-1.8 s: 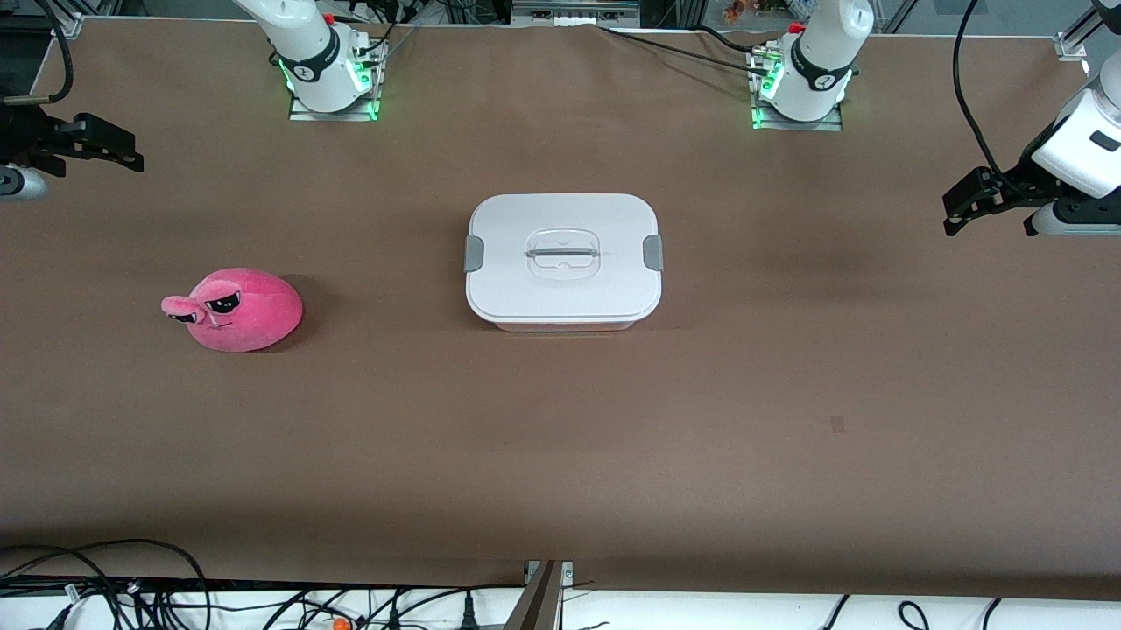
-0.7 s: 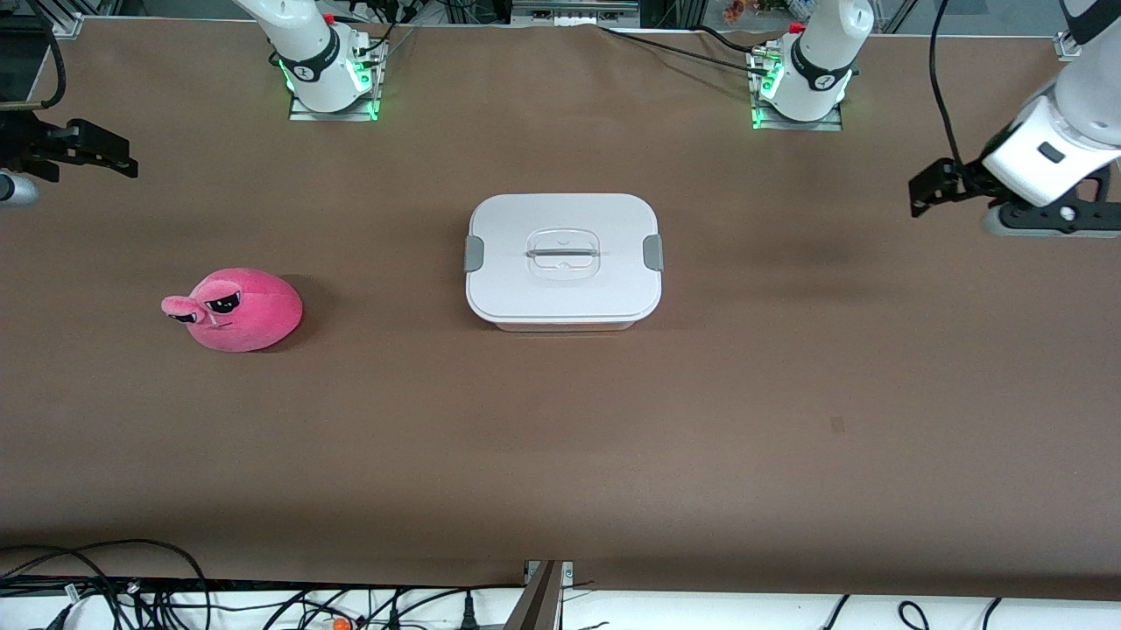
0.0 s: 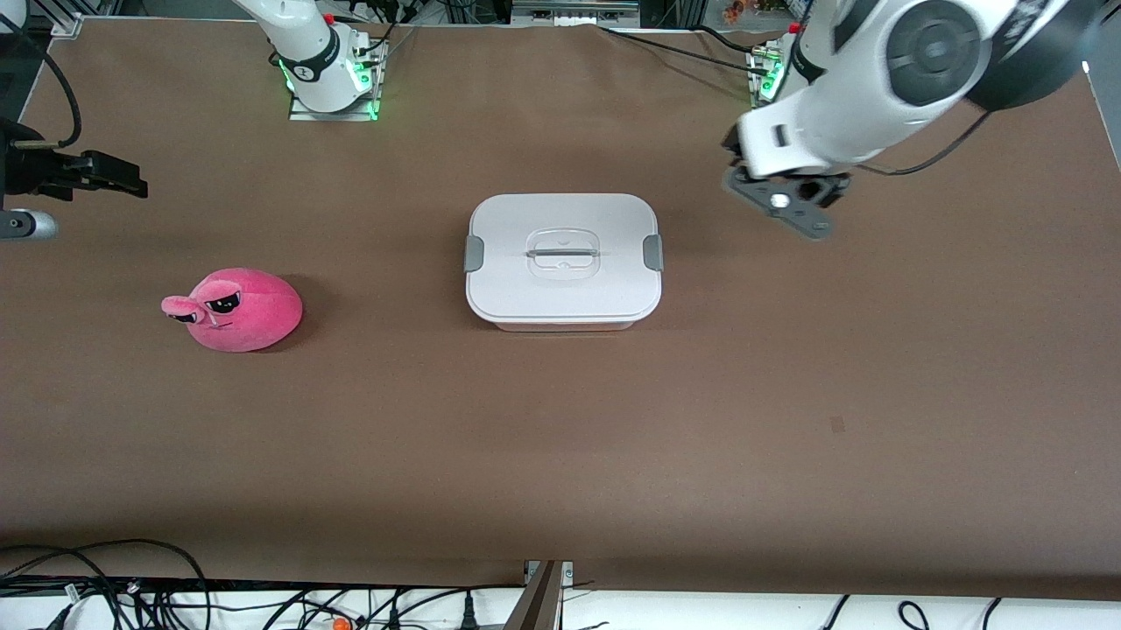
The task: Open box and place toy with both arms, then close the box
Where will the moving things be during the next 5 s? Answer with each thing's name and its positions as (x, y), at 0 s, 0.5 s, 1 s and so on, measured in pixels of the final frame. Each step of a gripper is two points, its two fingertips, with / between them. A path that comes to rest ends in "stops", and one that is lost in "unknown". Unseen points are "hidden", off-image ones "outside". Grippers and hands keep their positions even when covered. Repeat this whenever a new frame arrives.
pink plush toy: (236, 310) (236, 310) (236, 310) (236, 310) (237, 310) (242, 313) (249, 319) (257, 323) (323, 297) (427, 261) (475, 259)
white box lid with grey clips: (562, 257) (562, 257) (562, 257) (562, 257) (562, 257) (562, 261) (646, 258) (741, 262) (875, 268) (902, 268) (902, 268)
robot's left gripper: (737, 162)/(792, 196) (604, 189)/(638, 235) (556, 227)/(575, 272) (563, 238)/(573, 274) (562, 250)/(564, 257) (560, 250)/(561, 253) (597, 226)/(598, 230) (740, 245)/(741, 249) (880, 258)/(881, 263) (907, 262)/(908, 267) (907, 263)/(908, 268)
robot's right gripper: (73, 193)/(142, 190) (76, 220)/(139, 216) (128, 263)/(182, 256) (175, 271)/(224, 262) (176, 289)/(226, 280) (187, 306)/(235, 297) (216, 313)/(230, 310) (228, 318)/(232, 317) (290, 292)/(294, 290) (418, 240)/(422, 236) (452, 218)/(455, 214)

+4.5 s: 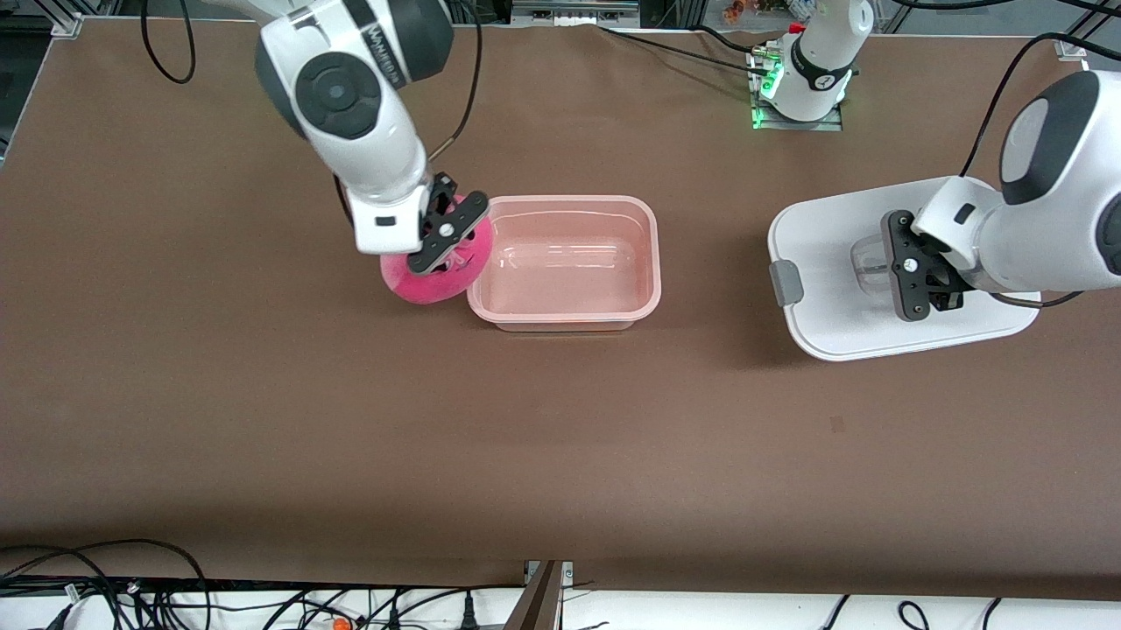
pink plush toy: (438, 257) (479, 259) (520, 261) (561, 263) (571, 263) hidden hidden hidden hidden hidden hidden
white box lid with grey clips: (904, 268) (902, 268) (900, 268) (899, 268) (869, 266) (697, 256) (583, 253) (560, 259) stops
robot's left gripper: (907, 262)/(908, 267) (907, 263)/(908, 268) (906, 263)/(907, 268) (906, 263)/(907, 268) (882, 261)/(882, 265) (704, 253)/(704, 257) (571, 235)/(571, 239) (556, 252)/(556, 256) (564, 257)/(563, 261) stops
robot's right gripper: (424, 237)/(428, 233) (457, 217)/(460, 214) (526, 219)/(538, 207) (513, 211)/(556, 179) (346, 254)/(412, 237) (207, 272)/(277, 266) (136, 273)/(202, 272) (110, 210)/(177, 211) (69, 163)/(143, 168) (81, 167)/(154, 172) (81, 167)/(154, 172)

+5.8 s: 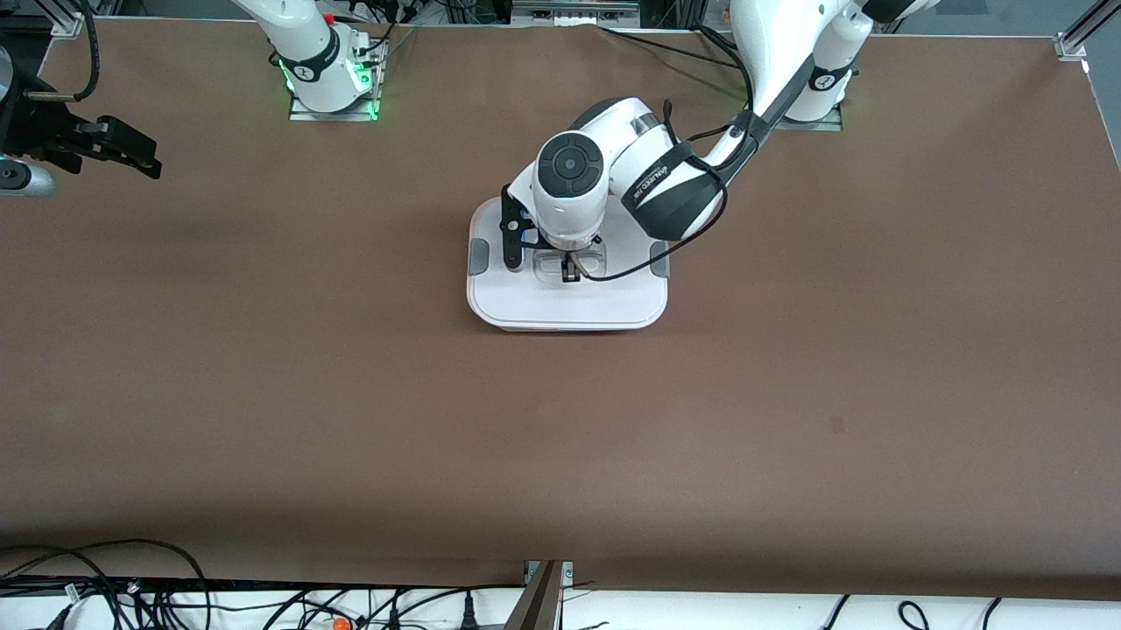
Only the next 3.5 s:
robot's left gripper: (568, 256)/(568, 260) (562, 251)/(562, 254) (562, 251)/(562, 255) (567, 229)/(574, 263) (646, 197)/(687, 243) (834, 246)/(906, 277) (942, 218)/(1020, 223) (939, 236)/(1010, 228)

